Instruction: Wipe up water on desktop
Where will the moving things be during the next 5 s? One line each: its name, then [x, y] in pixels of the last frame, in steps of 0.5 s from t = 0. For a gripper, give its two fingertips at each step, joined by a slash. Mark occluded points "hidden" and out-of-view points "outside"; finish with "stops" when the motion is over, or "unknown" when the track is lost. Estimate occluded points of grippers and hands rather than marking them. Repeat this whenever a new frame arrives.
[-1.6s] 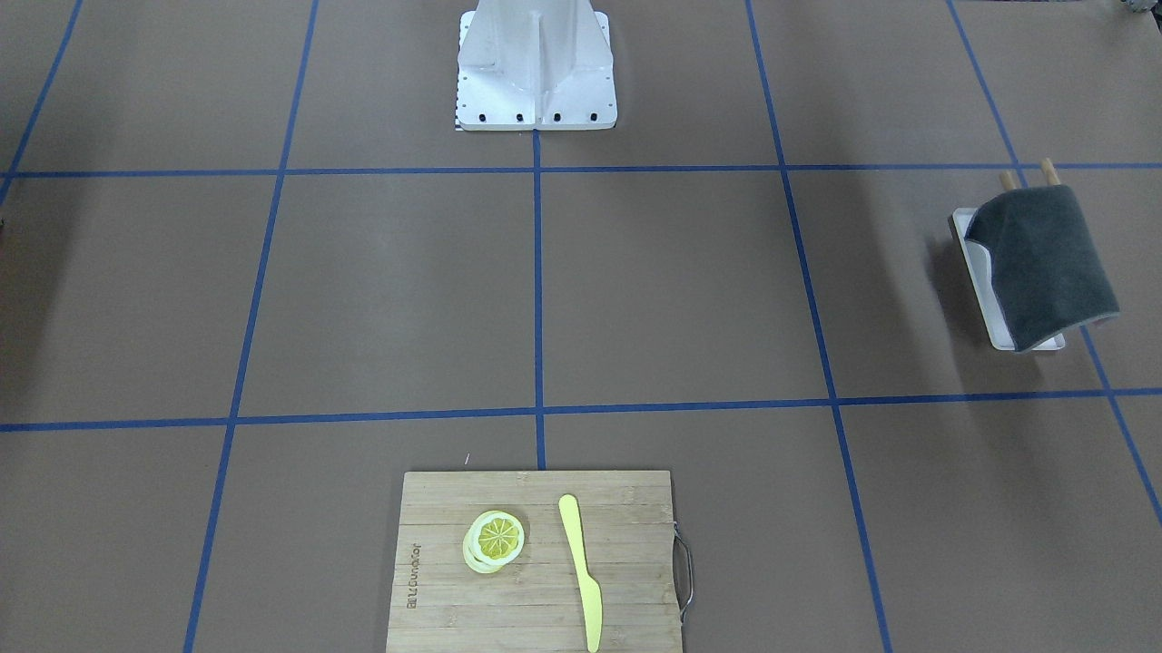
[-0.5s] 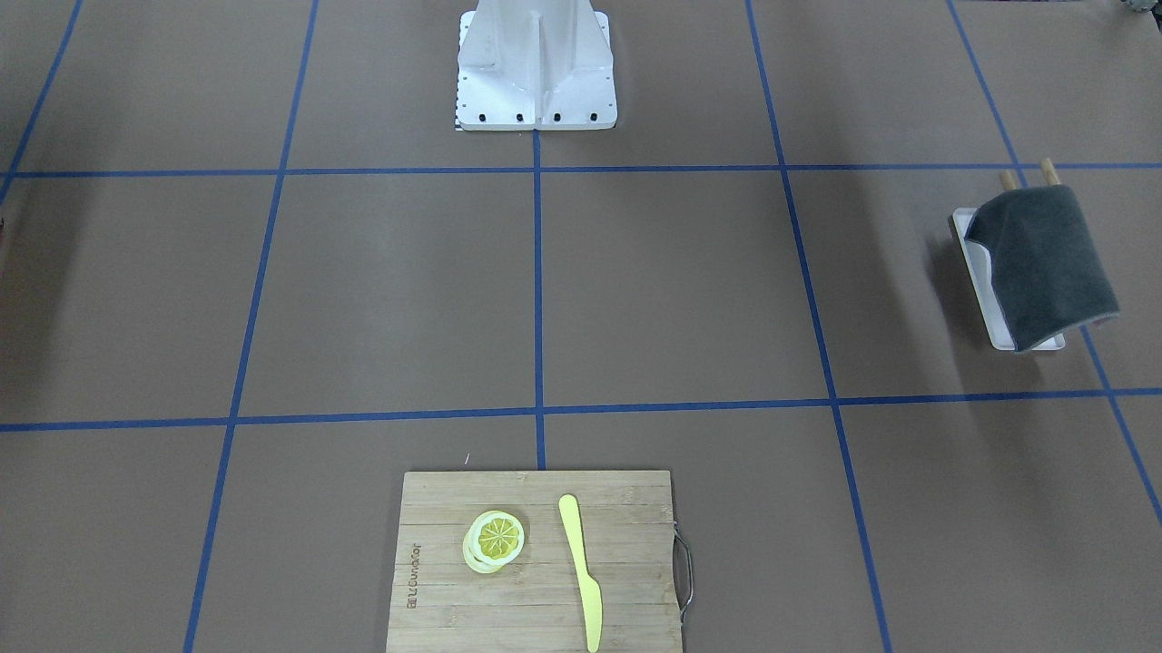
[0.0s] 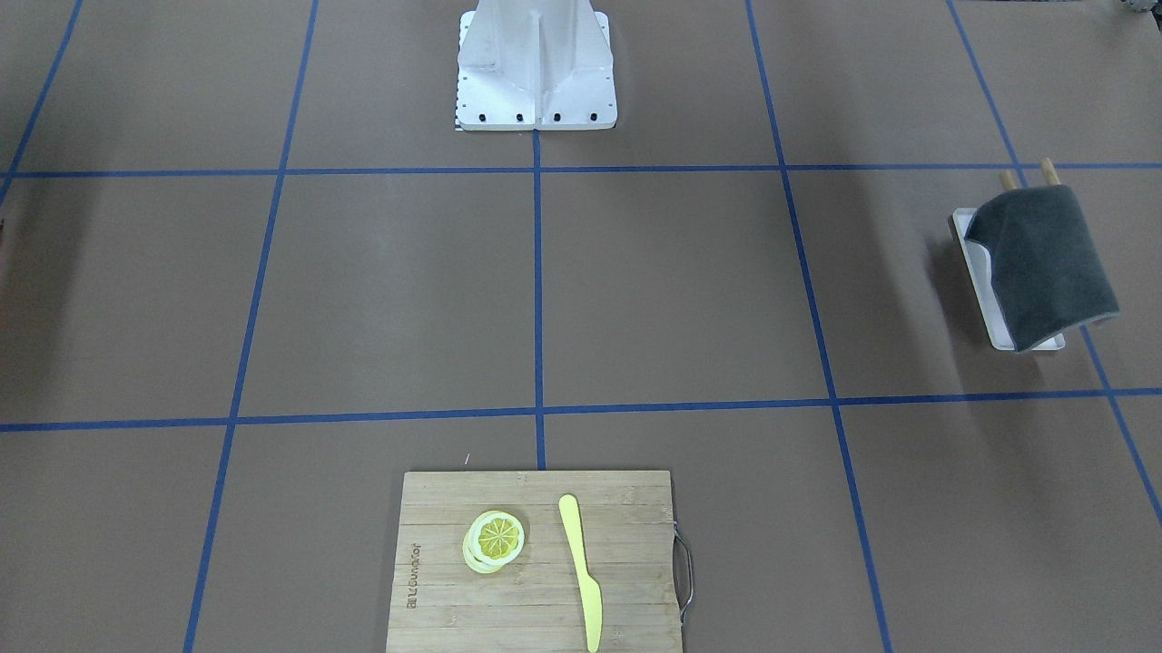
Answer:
robot's left gripper: outside outside outside outside outside outside/[1127, 316] [1144, 316]/[1107, 314] [1116, 314]/[1095, 312] [1110, 313]/[1101, 312] [1104, 310]/[1102, 309] [1097, 303]/[1095, 302]

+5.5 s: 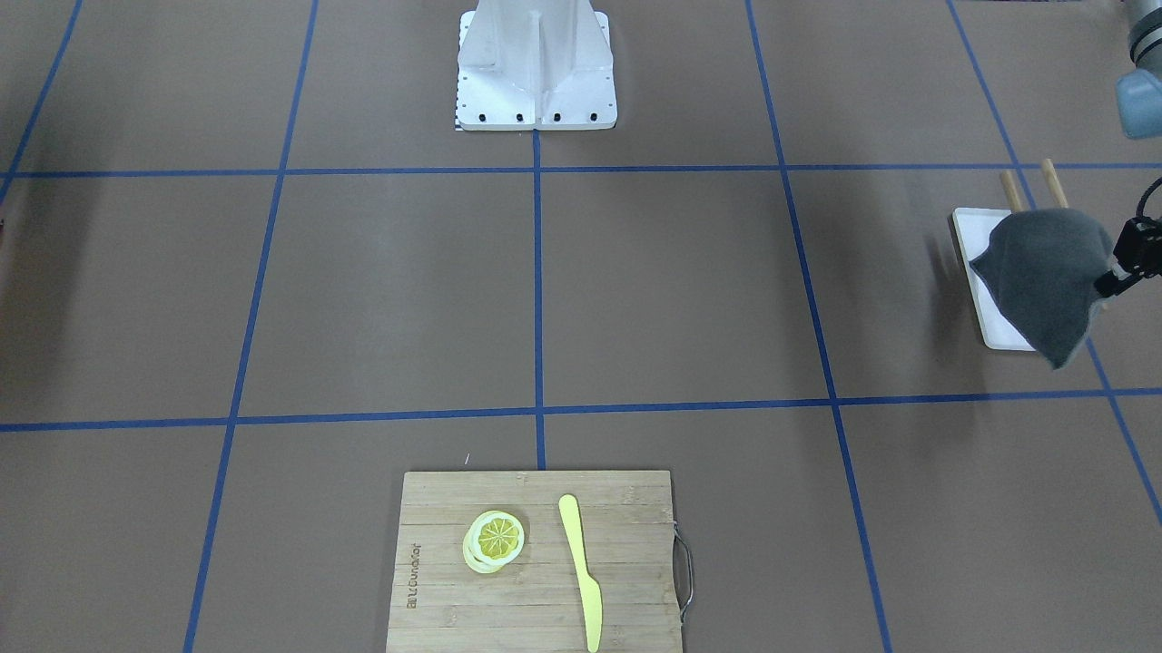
grey and pink cloth: [1044, 279] [1015, 308] [986, 336] [913, 339] [830, 337] [771, 334] [746, 330] [696, 328] [647, 327] [607, 300] [569, 268]
robot's left gripper: [1107, 298]/[1106, 298] [1103, 306]/[1102, 306] [1043, 315]/[1041, 314] [923, 314]/[922, 313] [841, 312]/[840, 311] [802, 302]/[800, 302] [776, 295]/[774, 295] [722, 289]/[720, 289] [646, 287]/[645, 287] [592, 268]/[591, 268] [556, 223]/[555, 224]
robot's right gripper: outside outside outside outside outside outside [192, 271]/[111, 307] [394, 265]/[319, 299] [500, 233]/[429, 267] [546, 218]/[477, 250] [549, 217]/[480, 249]

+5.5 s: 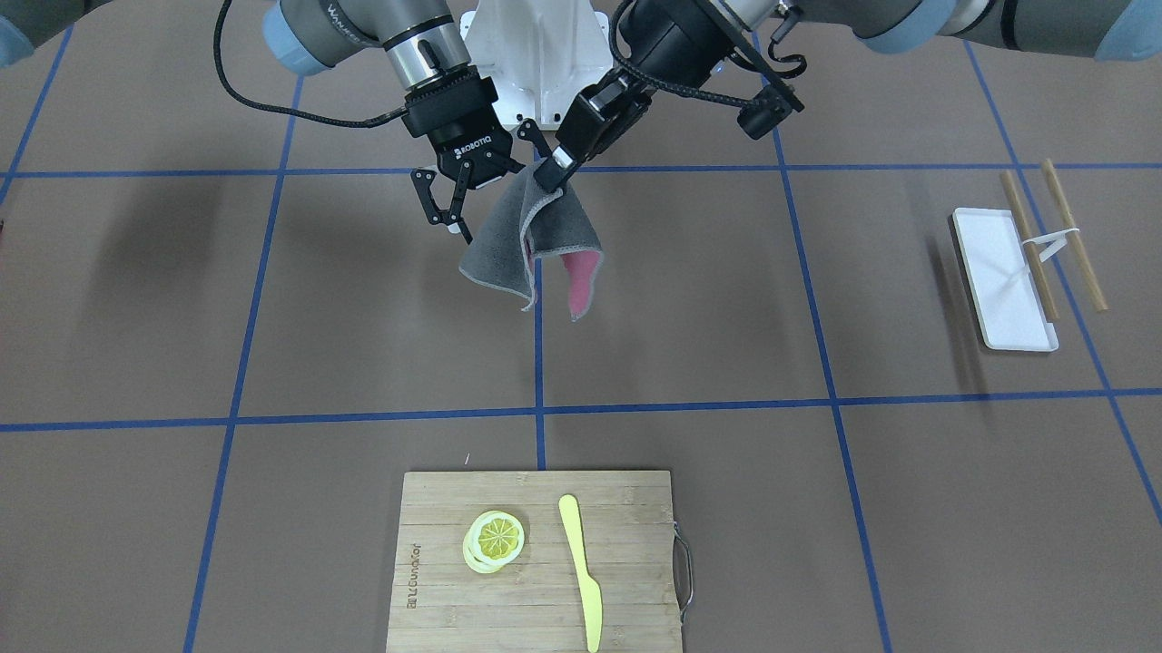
grey and pink cloth: [534, 238] [522, 196] [522, 177] [524, 174] [522, 173] [520, 172] [525, 213] [509, 233] [485, 242] [461, 251] [429, 260]
robot's left gripper: [535, 175]/[534, 176] [524, 130]/[523, 130] [523, 103]/[522, 103] [523, 102]/[522, 102] [524, 101]/[522, 101] [527, 106]/[526, 106] [565, 138]/[555, 137] [686, 182]/[646, 187] [828, 223]/[790, 228] [962, 272]/[911, 260] [1128, 299]/[1055, 279]
robot's right gripper: [549, 217]/[480, 249] [549, 217]/[480, 249] [549, 217]/[480, 249] [540, 229]/[497, 249] [520, 242]/[518, 242] [519, 241]/[517, 242] [515, 242]/[513, 243] [510, 245]/[508, 246] [490, 236]/[488, 237] [457, 243]/[455, 243] [419, 264]/[416, 264]

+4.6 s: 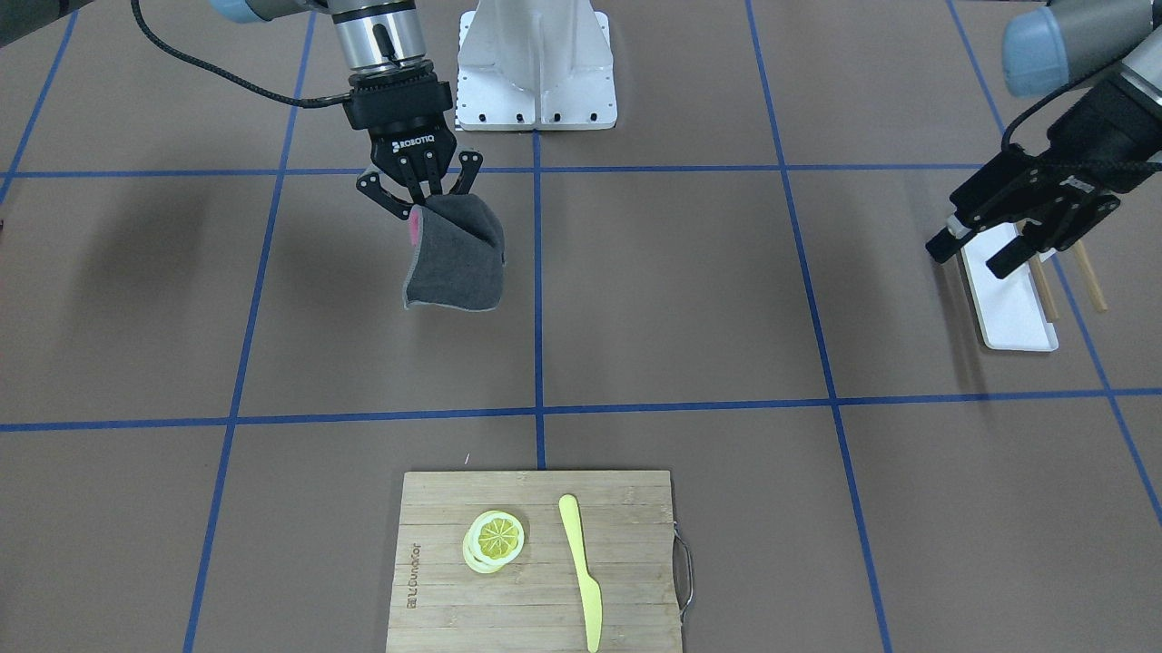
grey and pink cloth: [454, 254] [420, 262] [387, 269] [379, 266] [367, 272] [332, 315] [331, 348] [357, 365] [384, 370] [411, 366] [421, 363]
robot's left gripper: [1001, 281]/[945, 266] outside/[1105, 282] outside outside outside stops
robot's right gripper: [445, 249]/[443, 250] [408, 269]/[406, 269] [368, 260]/[366, 260] [358, 253]/[355, 254] [337, 255]/[335, 256] [286, 318]/[283, 318] [222, 369]/[220, 369] [323, 358]/[321, 359] [471, 322]/[469, 322] [446, 329]/[444, 329] [269, 368]/[267, 368]

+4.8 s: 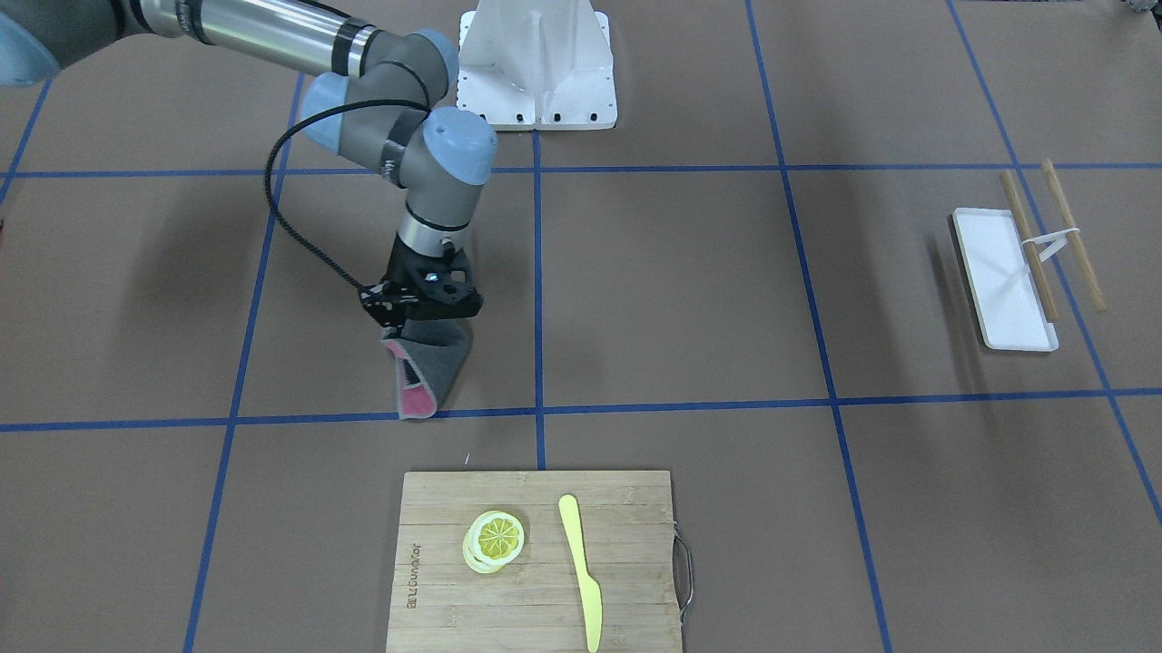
grey and pink cloth: [427, 365] [415, 362] [402, 359] [390, 356] [423, 340] [457, 325] [355, 326] [136, 342] hidden hidden hidden
robot's right gripper: [355, 351]/[353, 351] [195, 377]/[193, 378] [284, 365]/[281, 365] [446, 318]/[444, 318] [531, 295]/[529, 295] [507, 285]/[505, 285] [353, 305]/[351, 306] [92, 313]/[89, 313] outside outside outside

